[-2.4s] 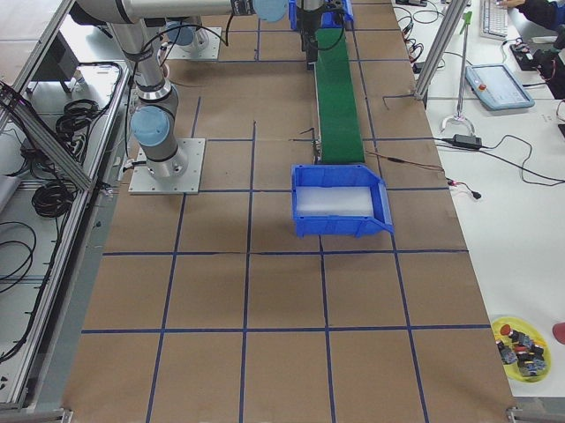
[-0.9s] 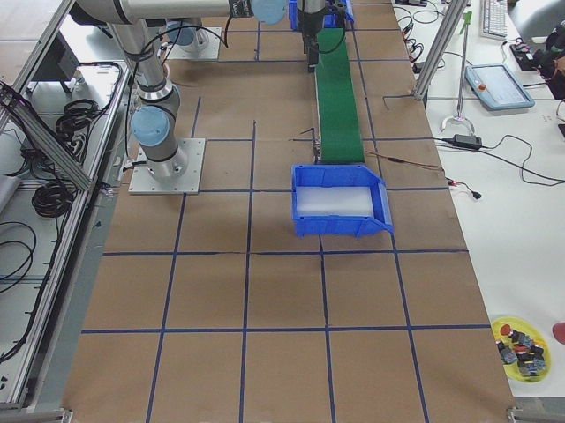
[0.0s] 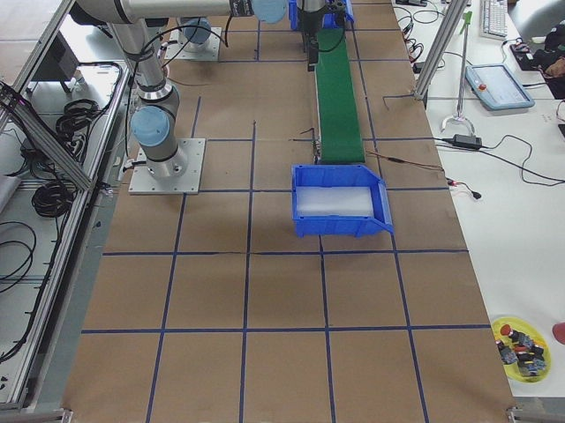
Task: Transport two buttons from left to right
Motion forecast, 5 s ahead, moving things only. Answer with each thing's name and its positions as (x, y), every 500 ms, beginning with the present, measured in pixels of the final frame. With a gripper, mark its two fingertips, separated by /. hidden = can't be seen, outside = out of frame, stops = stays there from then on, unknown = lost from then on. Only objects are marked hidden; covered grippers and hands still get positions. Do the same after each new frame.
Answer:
robot's left gripper: outside outside outside outside/(303, 0) outside/(305, 8) (305, 5)/(306, 14) (304, 8)/(305, 15) (306, 6)/(306, 10) outside outside outside

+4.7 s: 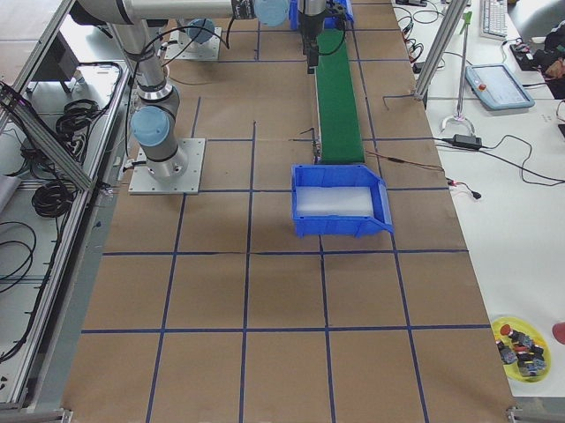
yellow-capped push button: hidden hidden hidden hidden (329, 44) (329, 46) (330, 49) (330, 53) (331, 56) (331, 59) (332, 62)
robot's left gripper: outside outside/(321, 0) (323, 22)/(324, 27) (328, 40)/(329, 45) (330, 38)/(331, 45) (331, 24)/(334, 36) outside/(333, 4) outside outside outside outside

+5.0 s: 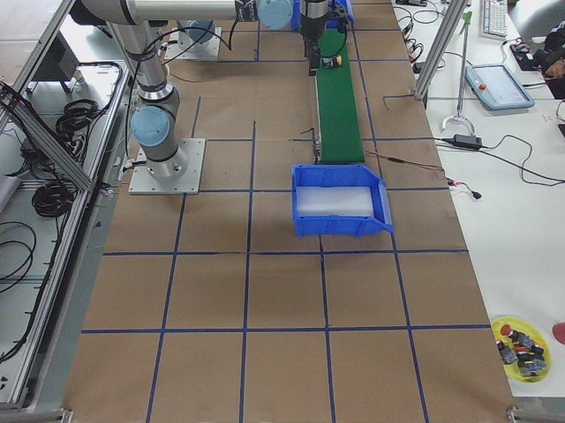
yellow-capped push button: (332, 62) (332, 65) (333, 68) (333, 71) (333, 74) (333, 77) (334, 81) (334, 85) (335, 88) (335, 92) (336, 96)
robot's left gripper: outside outside/(326, 9) (323, 9)/(324, 17) (324, 10)/(324, 14) (324, 0)/(325, 4) outside outside outside (337, 3)/(338, 8) (333, 21)/(334, 26) (333, 28)/(334, 33)
robot's right gripper: (308, 58)/(312, 75) (309, 58)/(313, 76) (309, 58)/(313, 75) (309, 58)/(313, 75) (308, 57)/(313, 75) (309, 57)/(313, 75) (308, 58)/(313, 76) (308, 58)/(313, 76) (311, 61)/(315, 79) (313, 63)/(317, 81) (326, 68)/(330, 85)

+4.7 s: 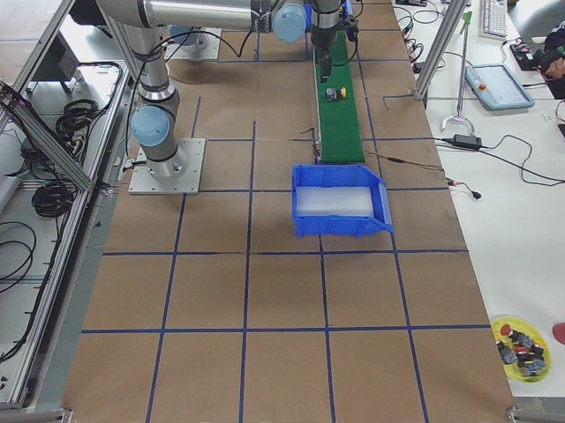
yellow-capped push button: (335, 93) (336, 98) (337, 102) (337, 105) (337, 110) (338, 115) (340, 119) (342, 126) (346, 138) (348, 152) (335, 174)
robot's left gripper: (332, 25)/(333, 30) (333, 30)/(334, 35) (334, 33)/(335, 38) (338, 22)/(341, 32) (337, 6)/(341, 18) outside outside outside stops
robot's right gripper: (318, 64)/(323, 82) (330, 73)/(335, 90) (340, 84)/(345, 102) (338, 81)/(343, 100) (337, 93)/(342, 111) (336, 101)/(340, 119) (335, 111)/(339, 128) (339, 124)/(342, 132) (347, 131)/(348, 139) (345, 152)/(346, 161) (333, 181)/(333, 191)

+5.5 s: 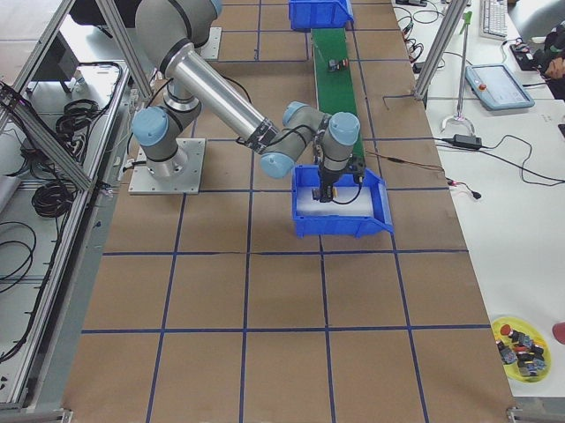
red-capped push button: (338, 64) (338, 68) (339, 72) (339, 74) hidden hidden (342, 87) (342, 90) (343, 94) (343, 99) (344, 103)
robot's right gripper: (323, 191)/(323, 201) (317, 199)/(317, 209) (317, 193)/(317, 213) (322, 186)/(322, 208) (329, 152)/(327, 174) (334, 100)/(335, 119) (332, 74)/(336, 91) (329, 70)/(333, 87) (328, 77)/(332, 94) (330, 80)/(334, 98) (339, 90)/(343, 108)

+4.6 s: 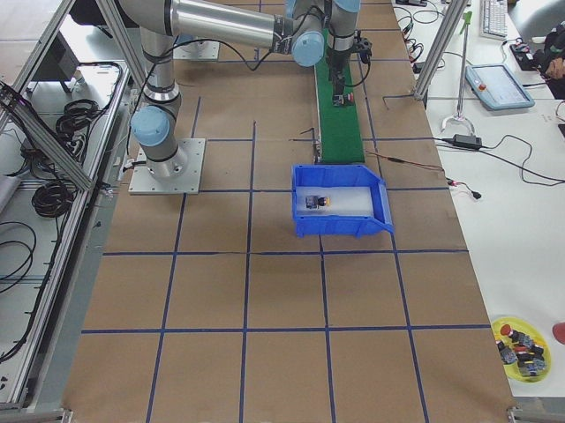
red-capped push button: (343, 100) (344, 104) (344, 108) (345, 111) (345, 115) (346, 119) (349, 123) (356, 133) (360, 148) (355, 174) (352, 193)
robot's right gripper: (331, 81)/(335, 99) (339, 91)/(343, 109) (341, 95)/(344, 113) (343, 95)/(345, 113) (343, 103)/(344, 121) (344, 111)/(345, 128) (348, 122)/(349, 130) (356, 121)/(357, 129) (360, 152)/(361, 161) (357, 178)/(359, 189) (348, 192)/(350, 202)

